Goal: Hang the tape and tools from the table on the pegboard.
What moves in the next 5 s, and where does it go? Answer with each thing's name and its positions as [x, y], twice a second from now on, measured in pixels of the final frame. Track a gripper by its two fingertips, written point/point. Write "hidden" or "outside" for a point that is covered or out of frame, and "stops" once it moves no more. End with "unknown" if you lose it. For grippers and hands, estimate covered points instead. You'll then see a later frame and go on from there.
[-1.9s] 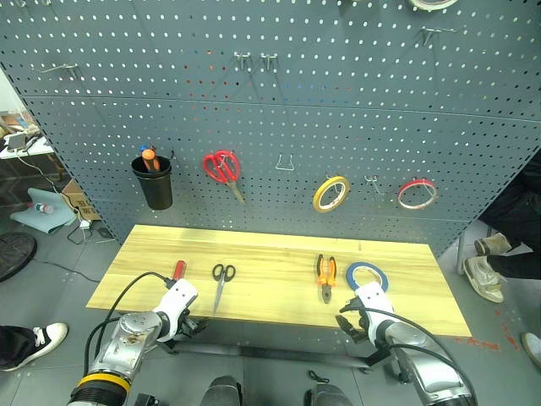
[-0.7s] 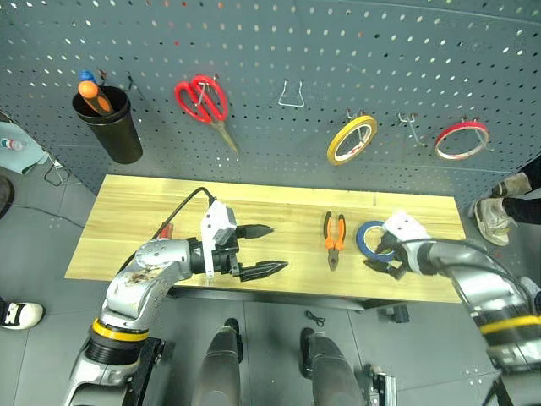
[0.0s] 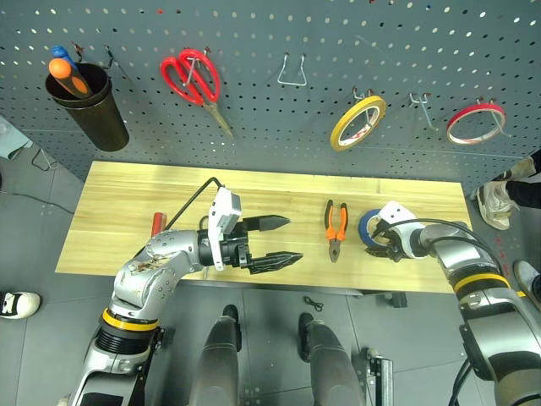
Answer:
blue tape roll: [380, 230] [381, 227] [434, 144] [429, 129] [429, 132] [429, 134] [434, 135] [432, 135] [427, 135] [433, 134] [434, 134]
left gripper: [290, 221]/[303, 255] [297, 217]/[310, 252] [304, 172]/[319, 196] [306, 152]/[321, 175] [270, 190]/[284, 213] [235, 227]/[246, 251] [218, 240]/[229, 263] stops
right gripper: [365, 250]/[374, 232] [369, 255]/[374, 241] [406, 172]/[411, 165] [402, 161]/[409, 154] [369, 187]/[384, 178] [336, 214]/[360, 202] [327, 222]/[350, 212] [336, 219]/[355, 214] [337, 223]/[355, 218] [328, 225]/[347, 221] [330, 226]/[347, 221]

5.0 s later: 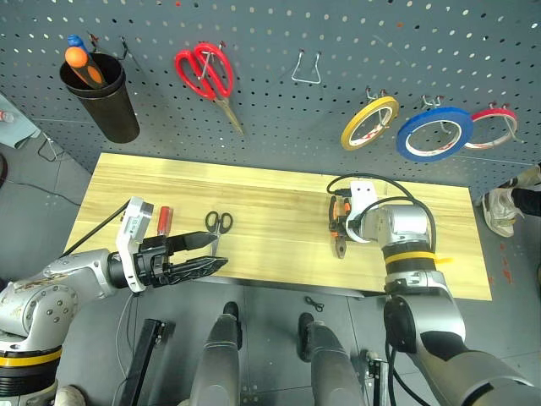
orange and black pliers: [340, 226] [314, 96] [306, 27] [319, 27] [325, 47] [313, 57] [312, 58] [309, 58] [305, 51] stops
black-handled scissors: [217, 235] [217, 235] [218, 235] [218, 235] [219, 234] [221, 235] [222, 234] [221, 234] [218, 234] [220, 233] [224, 192]
left gripper: [218, 237]/[228, 260] [207, 163]/[217, 179] [203, 105]/[218, 105] [201, 107]/[217, 108] [202, 111]/[217, 114] [191, 187]/[217, 194] [185, 235]/[224, 239] [195, 244]/[232, 250] [199, 237]/[229, 241] [214, 234]/[221, 236] [215, 200]/[224, 200]
right gripper: [330, 226]/[347, 221] [296, 102]/[331, 85] [281, 13]/[324, 0] [298, 18]/[339, 4] [294, 45]/[344, 25] [293, 132]/[331, 102] [282, 228]/[297, 191] [286, 233]/[298, 196] [288, 228]/[301, 192] [289, 227]/[303, 190] [284, 216]/[301, 169]

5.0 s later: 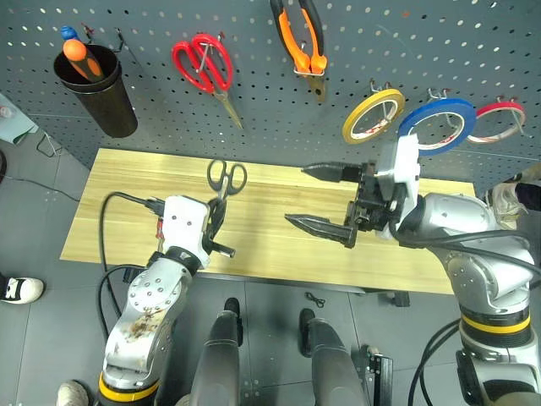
blue tape roll: [437, 127] [441, 127] [437, 126] [427, 125] [425, 125] [427, 125] [431, 126] [437, 129] [442, 133] stops
orange and black pliers: [305, 47] [308, 47] [306, 47] [301, 48] [301, 48] [300, 48] [302, 48] [310, 50] [314, 53] [313, 51] [317, 52]
black-handled scissors: [224, 192] [213, 112] [219, 96] [216, 85] [215, 81] [209, 79] [211, 80] [223, 80] [229, 81] stops
red-handled screwdriver: [161, 233] hidden hidden hidden hidden [160, 234] [158, 211] [73, 33] [81, 9] [108, 50] [122, 74]
left gripper: [215, 200]/[224, 200] [207, 131]/[216, 132] [213, 115]/[222, 117] [176, 167]/[210, 168] [152, 203]/[188, 205] [152, 220]/[170, 222] [156, 195]/[167, 198] [68, 32]/[84, 36] outside [87, 4]/[101, 8] outside
right gripper: [284, 216]/[301, 169] [271, 131]/[299, 80] [270, 112]/[302, 62] [266, 175]/[290, 132] [251, 203]/[269, 162] [241, 212]/[257, 171] [247, 189]/[266, 145] [247, 70]/[278, 30] [250, 24]/[293, 5] [255, 41]/[297, 5] [274, 78]/[312, 37]

